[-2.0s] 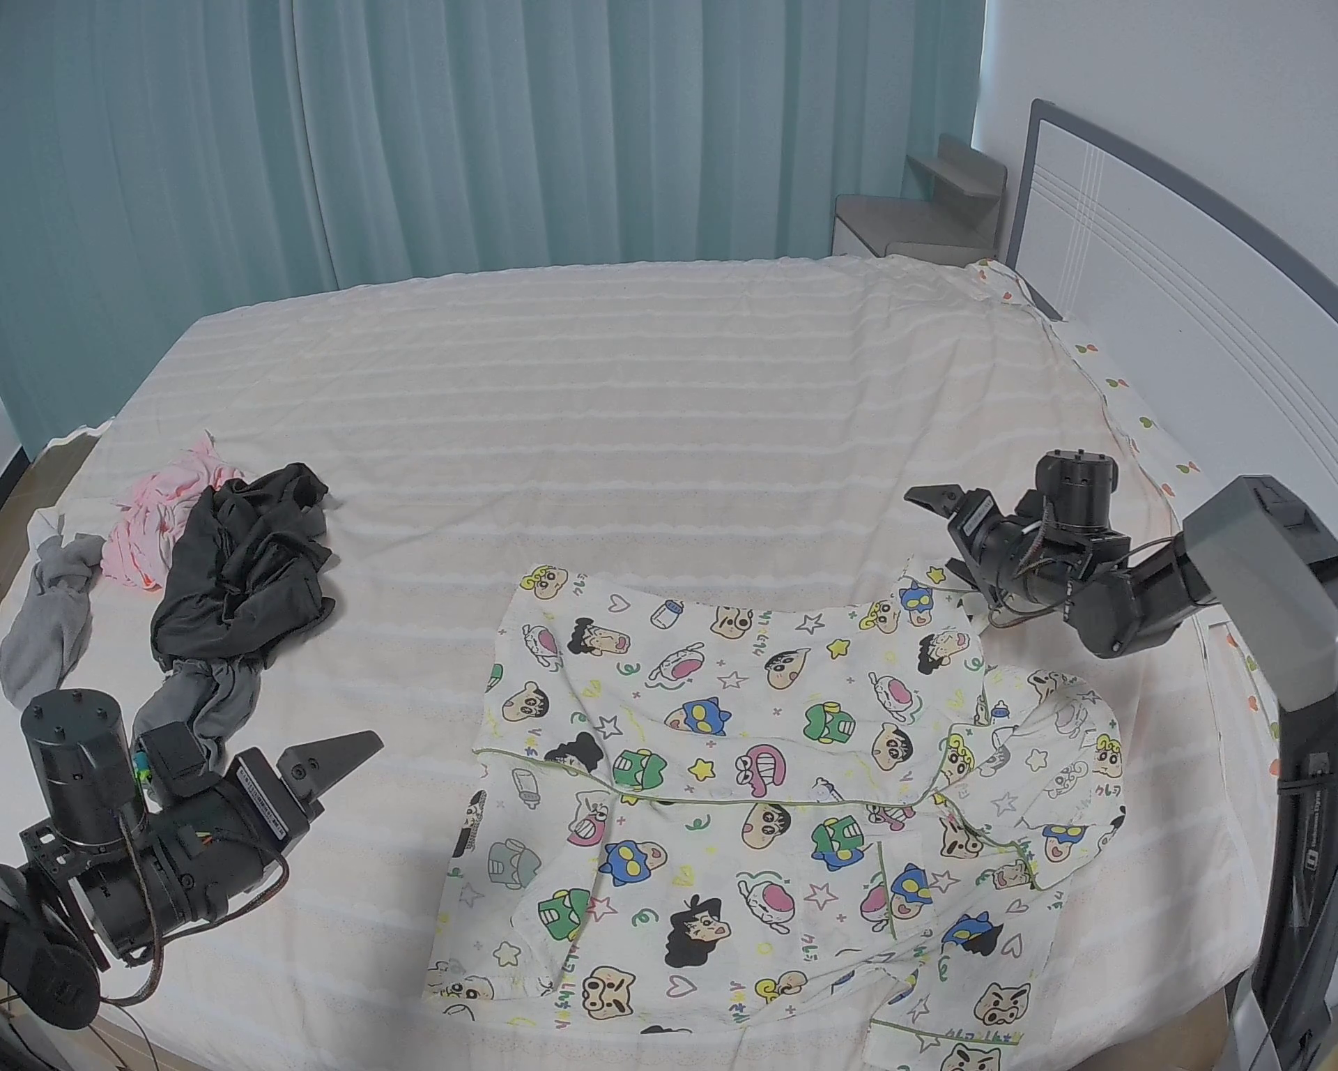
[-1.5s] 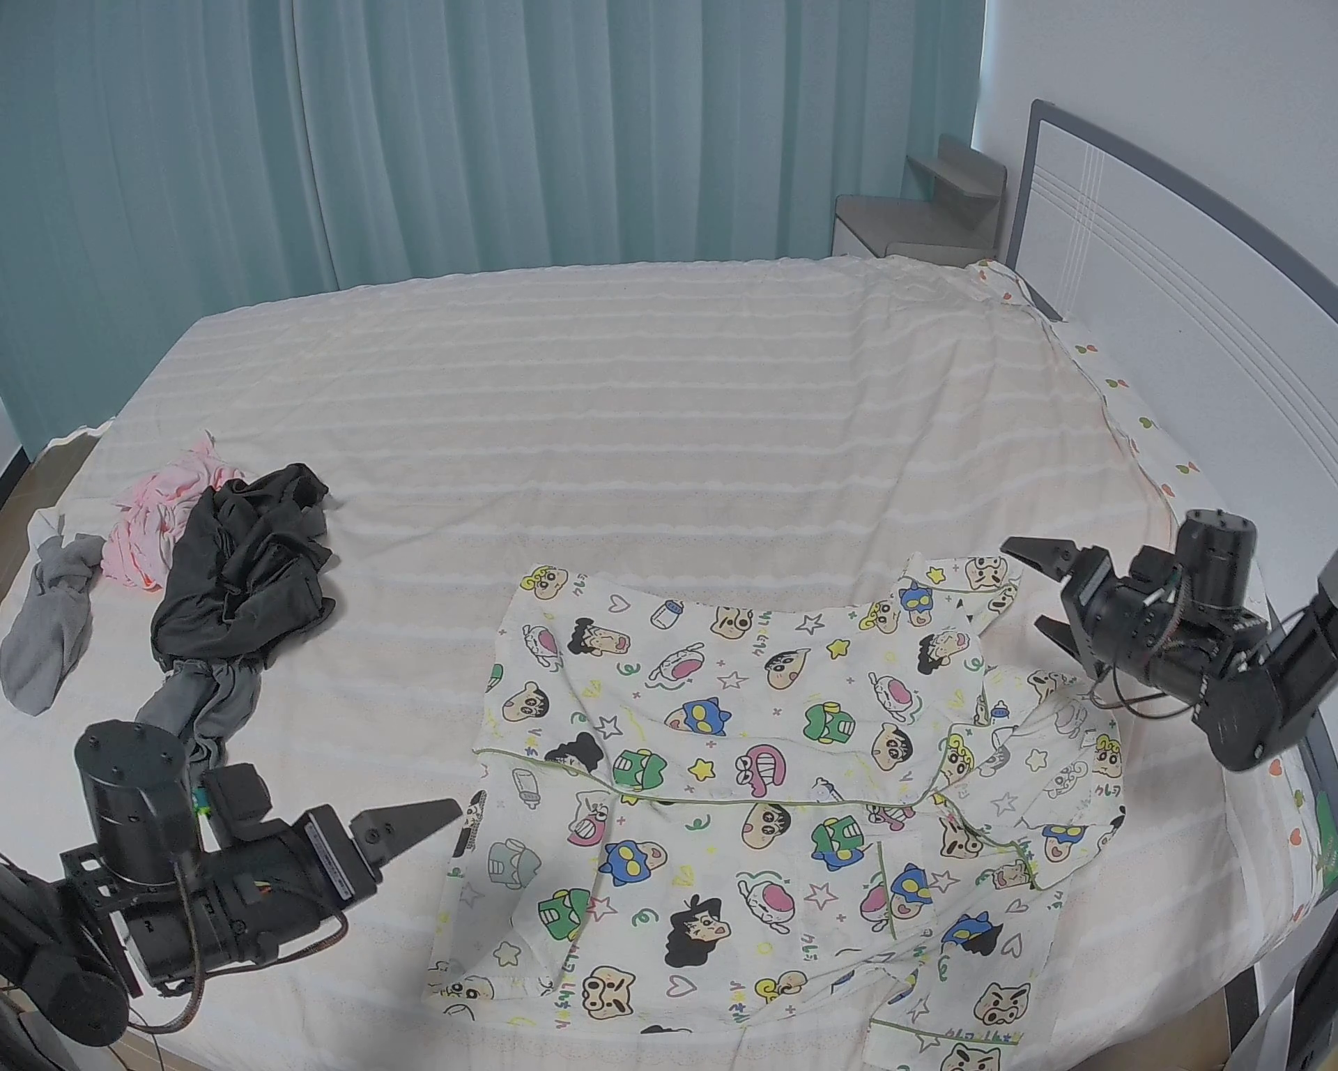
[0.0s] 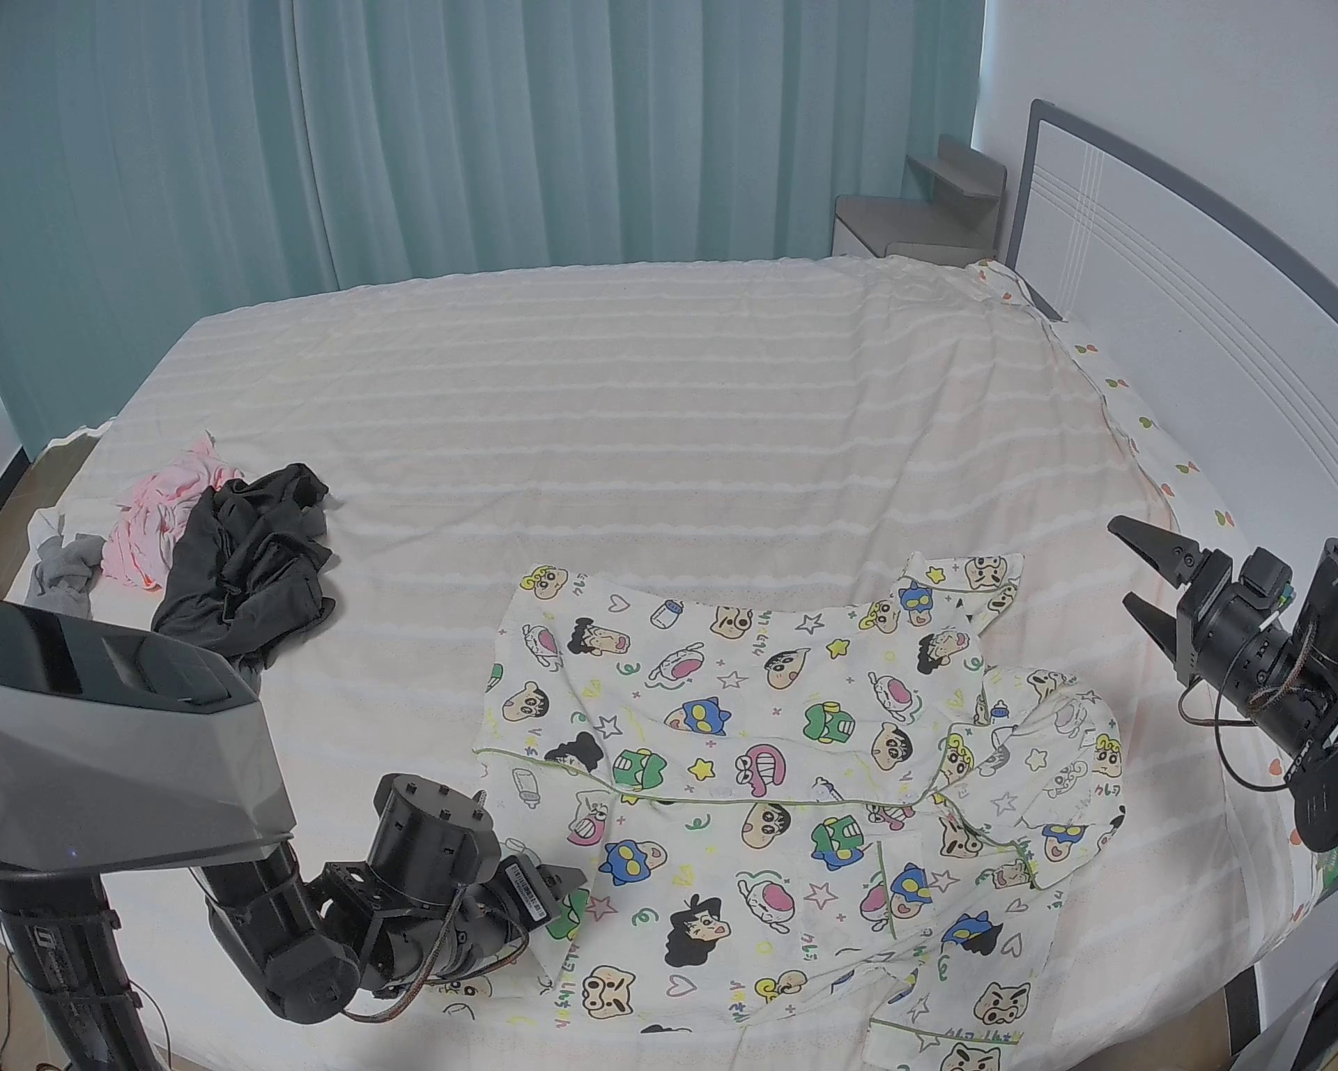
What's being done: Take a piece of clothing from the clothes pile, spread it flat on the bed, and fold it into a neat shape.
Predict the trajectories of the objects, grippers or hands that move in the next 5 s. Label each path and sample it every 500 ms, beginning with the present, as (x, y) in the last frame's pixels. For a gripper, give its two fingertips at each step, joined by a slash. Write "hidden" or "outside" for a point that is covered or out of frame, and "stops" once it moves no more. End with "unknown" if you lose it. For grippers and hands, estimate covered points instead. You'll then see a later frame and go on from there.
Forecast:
white cartoon-print pajama shirt: (780, 807) (780, 807) (776, 807) (773, 805) (773, 805) (773, 805) (773, 805) (773, 805) (775, 804) (776, 803) (772, 778)
robot's left gripper: (513, 915)/(580, 874) (515, 867)/(519, 865) (458, 778)/(461, 776) (448, 774)/(451, 771) (438, 792)/(463, 771) (411, 795)/(477, 736) (448, 842)/(519, 798) (481, 796)/(484, 794) (466, 771)/(469, 769) (422, 805)/(499, 766) (414, 836)/(486, 784)
robot's right gripper: (1116, 514)/(1129, 588) (1116, 515)/(1128, 589) (1116, 515)/(1128, 589) (1116, 515)/(1128, 589) (1117, 515)/(1129, 589) (1117, 516)/(1129, 589) (1117, 516)/(1129, 590) (1119, 514)/(1131, 588) (1119, 515)/(1131, 588) (1121, 516)/(1133, 589) (1103, 635)/(1122, 701)

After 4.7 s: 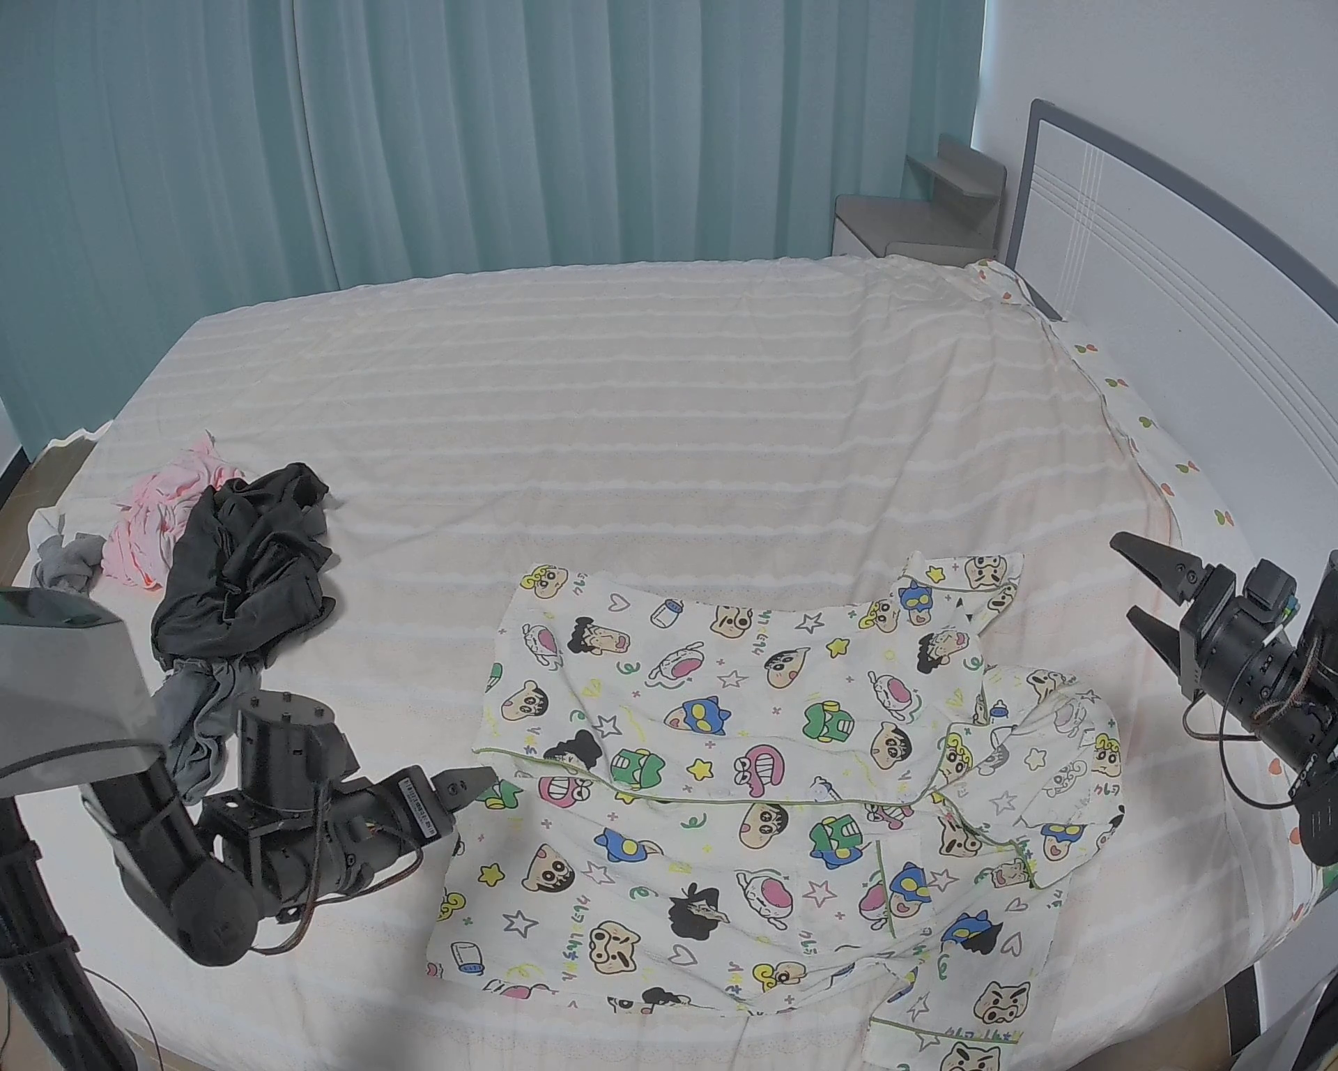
white cartoon-print pajama shirt: (776, 803) (769, 761) (763, 692) (763, 684) (763, 684) (763, 684) (759, 687) stops
robot's left gripper: (409, 813)/(487, 772) (420, 862)/(492, 811) (431, 907)/(508, 861) (447, 841)/(506, 779) (450, 837)/(506, 774) (467, 818)/(486, 798) (456, 840)/(458, 837) (433, 856)/(436, 854) (437, 861)/(440, 859) stops
robot's right gripper: (1119, 532)/(1133, 603) (1085, 683)/(1108, 746) (1085, 687)/(1107, 748) (1084, 687)/(1106, 748) (1082, 687)/(1105, 747) (1076, 689)/(1099, 749) (1075, 691)/(1098, 751) (1054, 738)/(1090, 786) (982, 844)/(1030, 860) (949, 890)/(1001, 896) (957, 908)/(966, 909)

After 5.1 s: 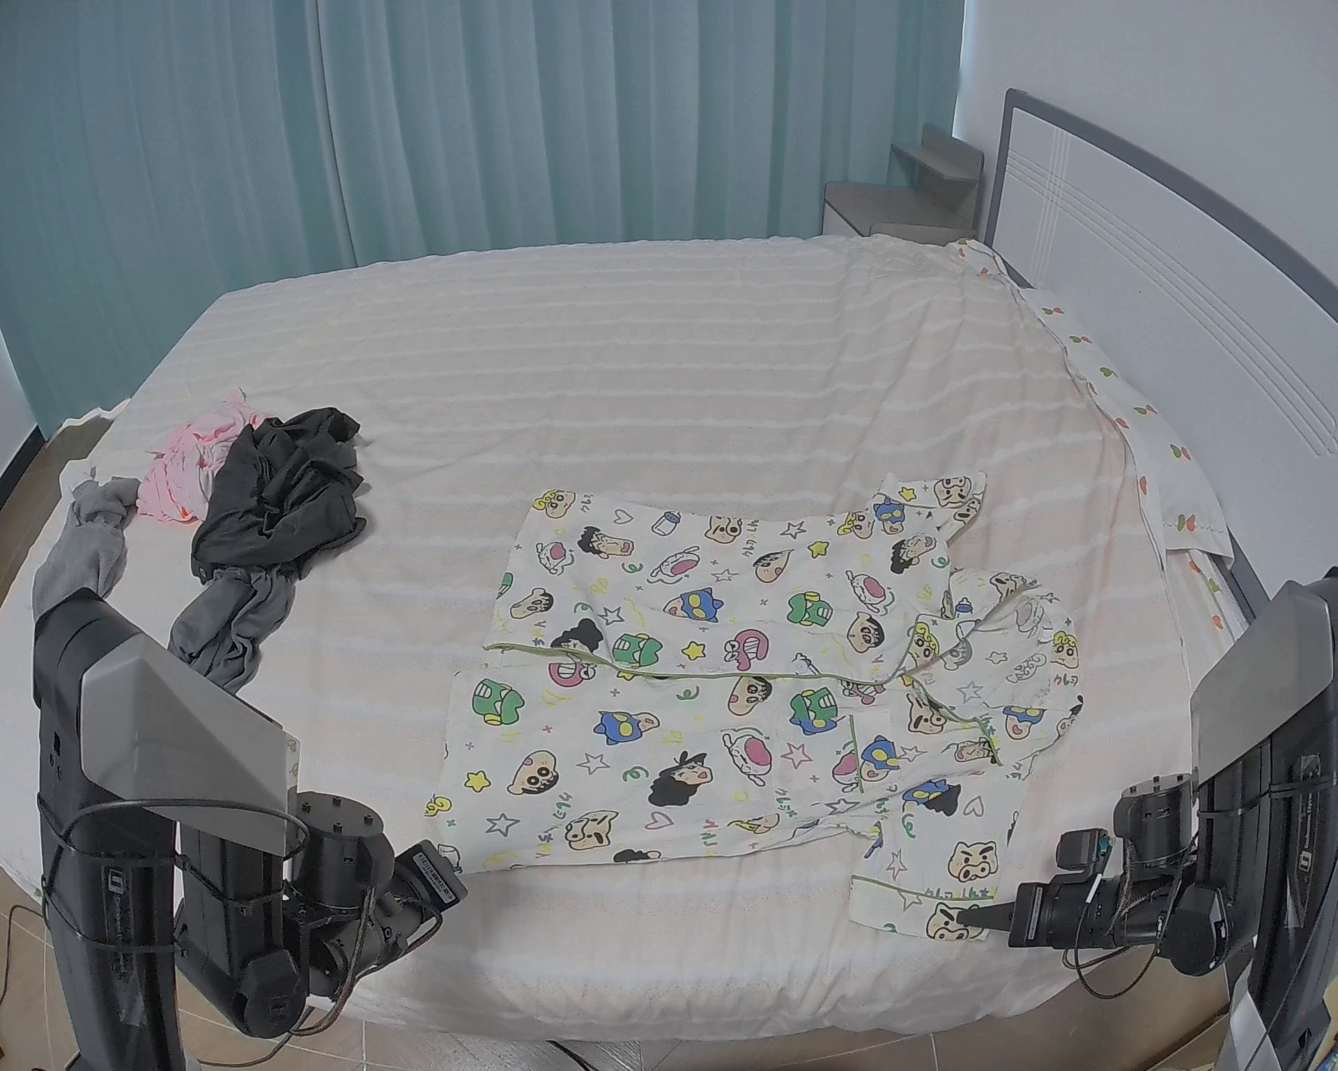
white cartoon-print pajama shirt: (753, 688) (755, 693) (758, 699) (759, 701) (760, 702) (761, 703) (763, 732) (766, 776) (769, 801) stops
robot's left gripper: (441, 863)/(444, 861) (441, 866)/(444, 864) (446, 887)/(449, 885) (441, 899)/(445, 897) (441, 901)/(444, 900) (432, 881)/(436, 880) (430, 852)/(433, 850) stops
robot's right gripper: (961, 909)/(964, 909) (977, 928)/(980, 928) (999, 950)/(1002, 950) (1012, 957)/(1015, 957) (1019, 964)/(1022, 963) (992, 955)/(1057, 942) (1037, 797)/(1094, 805) (1040, 565)/(1093, 602) (979, 537)/(1033, 585) (943, 553)/(997, 599) (961, 546)/(965, 549)

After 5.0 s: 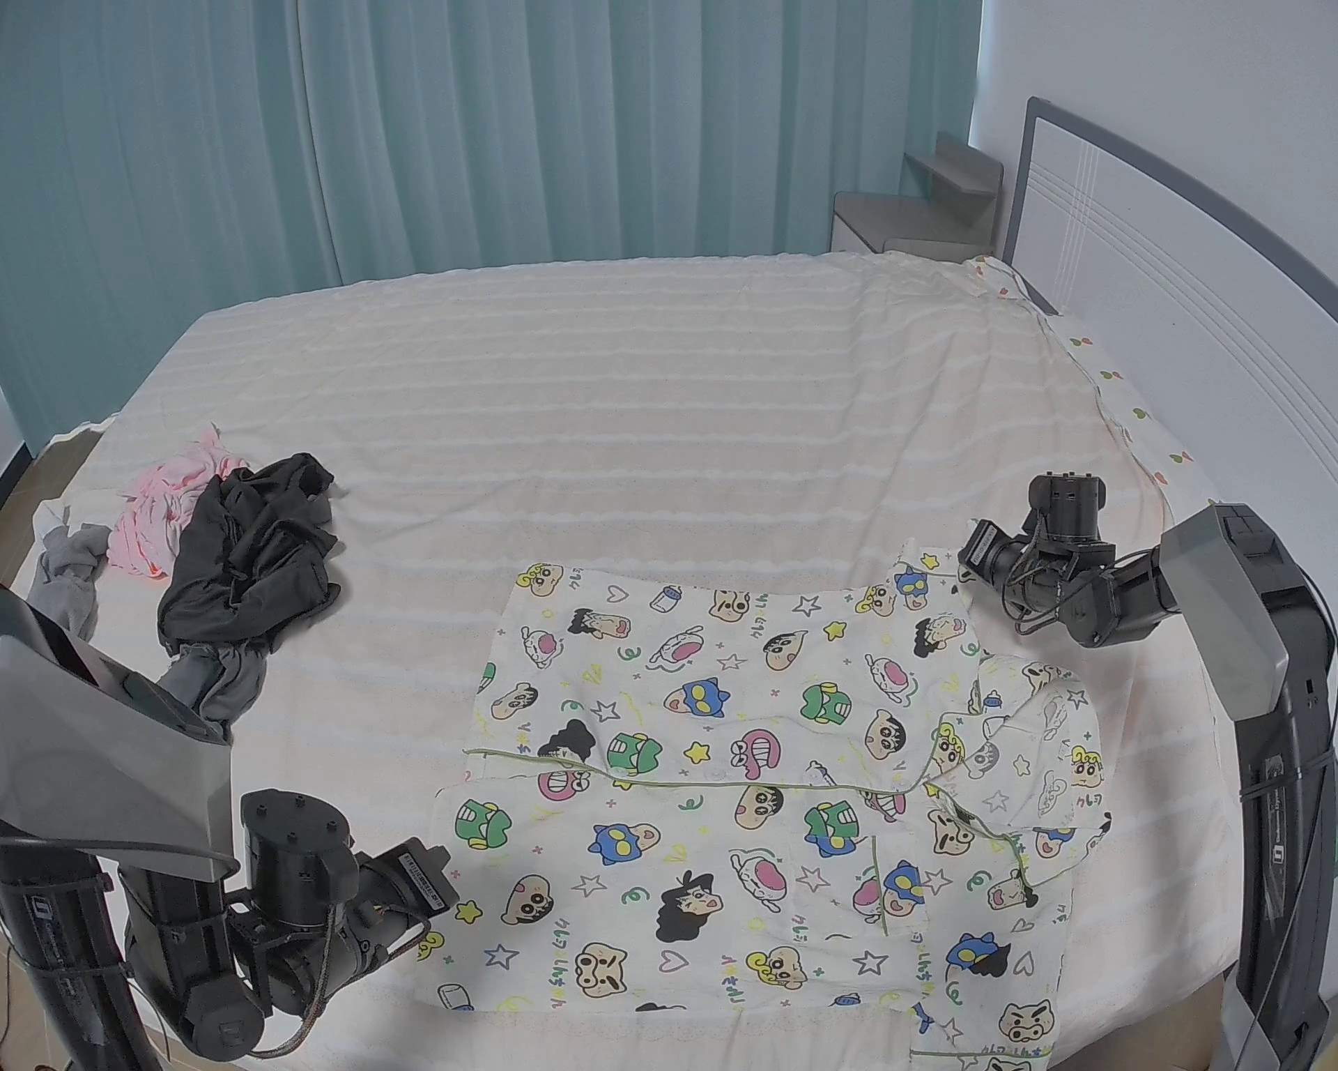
white cartoon-print pajama shirt: (769, 801) (771, 796) (771, 793) (771, 793) (771, 791) (767, 772) (761, 697) (761, 689) stops
robot's left gripper: (437, 851)/(440, 849) (437, 851)/(440, 849) (436, 851)/(440, 849) (436, 851)/(440, 849) (437, 850)/(440, 848) (441, 853)/(445, 851) (455, 862)/(458, 860) (431, 888)/(489, 859) (441, 856)/(509, 804) (431, 832)/(501, 786) (448, 833)/(521, 794)
robot's right gripper: (961, 546)/(965, 549) (976, 494)/(979, 496) (975, 472)/(977, 474) (972, 456)/(1010, 487) (992, 507)/(1044, 552) (1035, 598)/(1085, 649) (1061, 747)/(1099, 794) (1061, 761)/(1098, 806) (1057, 764)/(1095, 808) (1056, 767)/(1094, 812) (1049, 777)/(1088, 820)

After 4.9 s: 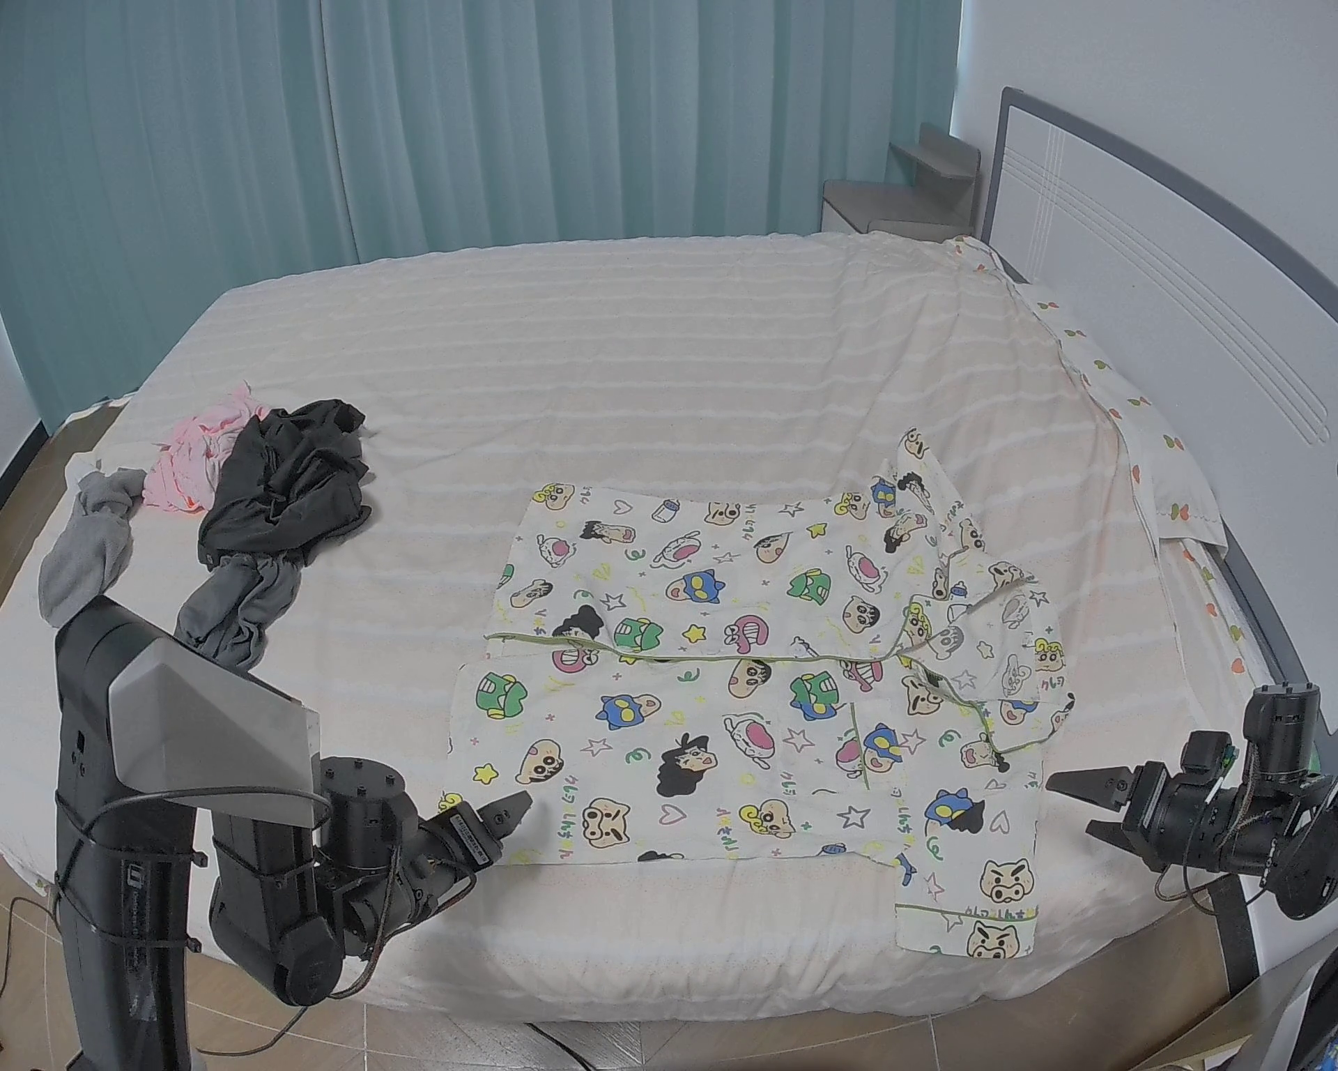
robot's left gripper: (448, 832)/(520, 792) (480, 822)/(487, 818) (469, 823)/(472, 822) (459, 816)/(462, 814) (457, 817)/(460, 815) (458, 817)/(461, 816) (446, 826)/(449, 824) stops
robot's right gripper: (1052, 773)/(1090, 817) (1038, 807)/(1082, 838) (1015, 873)/(1066, 881) (995, 867)/(1046, 866) (962, 898)/(1015, 892) (983, 905)/(986, 905) (1000, 908)/(1003, 909) (1011, 908)/(1014, 908) (974, 900)/(1029, 905) (959, 888)/(1011, 889) (953, 891)/(1005, 893)

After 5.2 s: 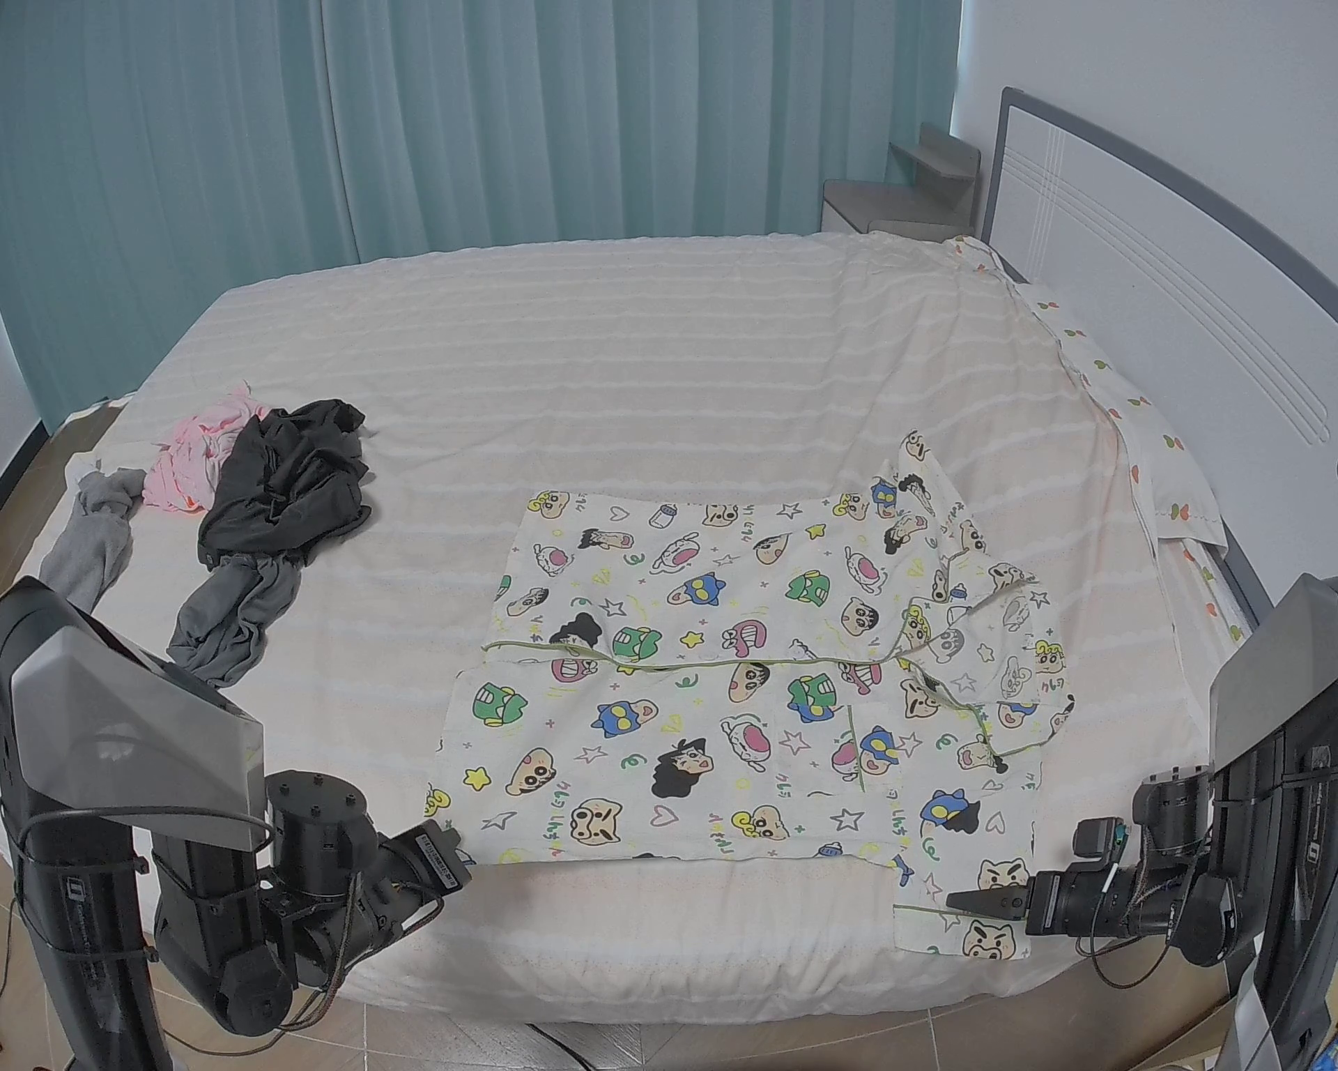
white cartoon-print pajama shirt: (755, 682) (754, 682) (753, 686) (755, 699) (754, 722) (753, 744) (755, 752) (759, 757) (768, 741) (774, 714) (776, 701)
robot's left gripper: (447, 834)/(450, 832) (445, 835)/(448, 833) (440, 838)/(444, 836) (438, 851)/(441, 850) (437, 860)/(441, 858) (431, 913)/(434, 912) (436, 952)/(440, 951) (436, 946)/(440, 945) (461, 832)/(464, 830) (472, 755)/(476, 752) (476, 731)/(479, 729)
robot's right gripper: (951, 895)/(1002, 897) (982, 897)/(985, 897) (1006, 905)/(1008, 905) (1013, 934)/(1016, 934) (1025, 953)/(1027, 953) (1037, 980)/(1039, 979) (1046, 1006)/(1049, 1006) (1050, 991)/(1053, 990) (1072, 849)/(1075, 849) (1076, 754)/(1078, 756) (1073, 717)/(1075, 718)

